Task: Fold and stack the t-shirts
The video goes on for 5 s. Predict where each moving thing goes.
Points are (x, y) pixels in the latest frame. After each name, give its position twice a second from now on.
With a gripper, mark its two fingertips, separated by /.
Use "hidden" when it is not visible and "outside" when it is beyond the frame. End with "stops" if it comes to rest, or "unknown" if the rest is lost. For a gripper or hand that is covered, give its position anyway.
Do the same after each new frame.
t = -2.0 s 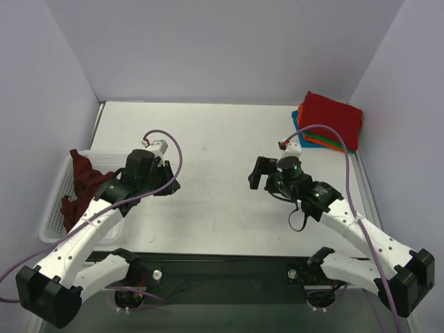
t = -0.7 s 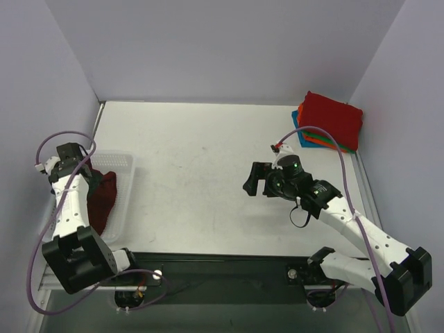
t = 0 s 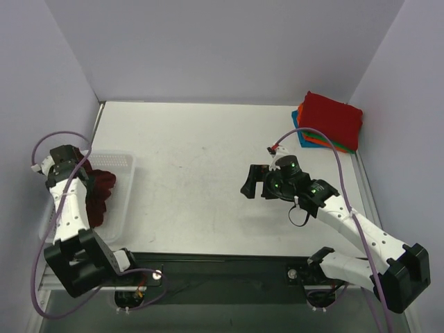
dark red t-shirt: (89, 189) (109, 161) (164, 114) (215, 174) (216, 176) (216, 176) (216, 174) (230, 174) (249, 175) stops
robot's left gripper: (88, 192)/(88, 192) (83, 124)/(83, 123) (149, 72)/(149, 72) (190, 156)/(201, 154) (189, 179)/(198, 178) (190, 183)/(203, 181) (200, 177)/(203, 176) (190, 158)/(190, 158) (171, 167)/(172, 166) (167, 184)/(175, 181) (169, 194)/(177, 189)
robot's right gripper: (242, 190)/(265, 189) (240, 183)/(263, 181) (242, 165)/(267, 164) (251, 185)/(275, 186) (235, 194)/(256, 195) (229, 177)/(248, 179) (228, 187)/(239, 189) (266, 168)/(268, 169) (290, 146)/(304, 151) (293, 182)/(310, 190) (296, 197)/(309, 207)

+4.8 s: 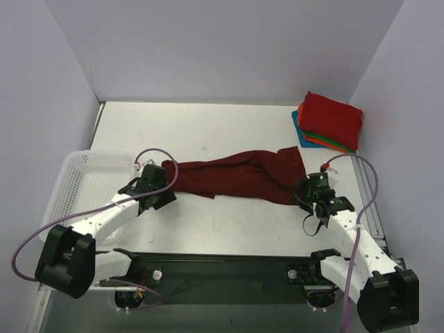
robot's left gripper: (167, 201)/(175, 197) (170, 191)/(177, 186) (174, 177)/(175, 177) (176, 176)/(176, 176) (174, 174)/(174, 174) (161, 151)/(161, 151) (166, 181)/(175, 175) (161, 187)/(173, 180) (166, 183)/(177, 175) (170, 178)/(172, 177) (166, 176)/(170, 173)
robot's right gripper: (294, 198)/(309, 206) (296, 194)/(308, 204) (299, 197)/(308, 205) (306, 196)/(315, 205) (306, 192)/(308, 194) (325, 160)/(327, 162) (313, 174)/(314, 176) (311, 172)/(313, 174) (309, 170)/(310, 172) stops

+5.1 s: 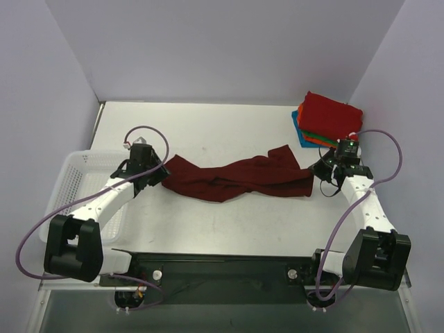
dark red t-shirt: (241, 176) (241, 176) (242, 176) (242, 176) (242, 176) (240, 176) (223, 172) (213, 168) (229, 172) (232, 93) (231, 117)
robot's left gripper: (164, 176)/(170, 173) (157, 192)/(169, 184) (161, 184)/(175, 175) (163, 181)/(171, 176) (165, 176)/(168, 174) (166, 166)/(166, 166) (142, 130)/(142, 130) (93, 125)/(93, 125) (155, 90)/(155, 90) (132, 17)/(132, 17) (142, 111)/(142, 111)
robot's right gripper: (310, 168)/(312, 170) (309, 170)/(311, 172) (308, 171)/(310, 173) (308, 170)/(310, 172) (308, 170)/(310, 172) (309, 169)/(310, 171) (324, 152)/(326, 153) (352, 147)/(354, 149) (311, 115)/(313, 117) (314, 45)/(315, 47) (298, 125)/(300, 127)

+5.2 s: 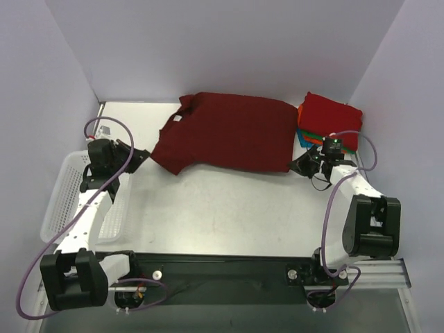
dark red t-shirt: (231, 133) (224, 153) (223, 163) (223, 160) (223, 156) (223, 153) stops
robot's left gripper: (148, 152)/(148, 152) (144, 183)/(144, 183) (154, 200)/(154, 200) (161, 177)/(161, 177) (164, 153)/(164, 153) (167, 137)/(167, 137) (170, 136)/(170, 136) (167, 135)/(167, 135) (167, 133)/(176, 125) (169, 154)/(176, 148) (161, 174)/(166, 170)
robot's right gripper: (289, 163)/(290, 165) (292, 195)/(293, 197) (298, 205)/(300, 207) (299, 194)/(300, 196) (299, 182)/(301, 184) (299, 179)/(300, 181) (301, 177)/(302, 179) (303, 179)/(304, 181) (302, 164)/(310, 176) (288, 177)/(296, 185) (295, 183)/(302, 190)

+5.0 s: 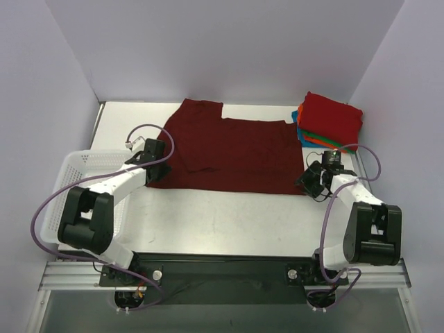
dark red t-shirt: (224, 153) (224, 153) (224, 153) (224, 159) (225, 169) (225, 181) stops
robot's left gripper: (161, 174)/(166, 170) (161, 181)/(163, 179) (164, 168)/(167, 166) (168, 179)/(170, 178) (168, 198)/(170, 197) (161, 215)/(165, 213) (172, 206)/(181, 202) (184, 205)/(190, 202) (194, 198)/(194, 198) (205, 181)/(205, 181) (208, 174)/(217, 171)
robot's right gripper: (295, 183)/(302, 190) (297, 187)/(303, 193) (294, 172)/(300, 178) (293, 185)/(299, 192) (300, 203)/(305, 211) (299, 212)/(306, 221) (293, 202)/(301, 210) stops

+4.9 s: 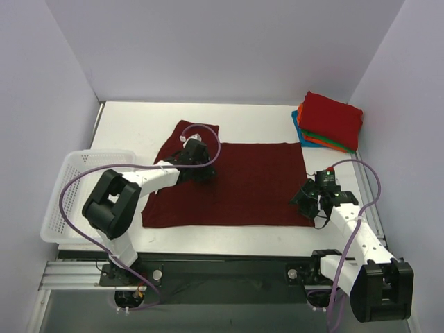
robot's left gripper: (208, 177)/(216, 174) (183, 137)/(193, 131) (171, 121)/(184, 115) (177, 125)/(186, 120) (183, 126)/(187, 124) (185, 126)/(187, 125) (186, 123)/(187, 122) (187, 120)/(187, 120) (184, 111)/(184, 111) (180, 113)/(180, 113) (173, 122)/(173, 122)
robot's right gripper: (290, 203)/(298, 210) (287, 179)/(296, 185) (278, 159)/(286, 164) (276, 158)/(284, 163) (291, 146)/(299, 152) (296, 141)/(303, 145) (295, 144)/(301, 147) (298, 146)/(299, 147) (300, 143)/(302, 144) (303, 146)/(304, 147) (308, 161)/(309, 162)

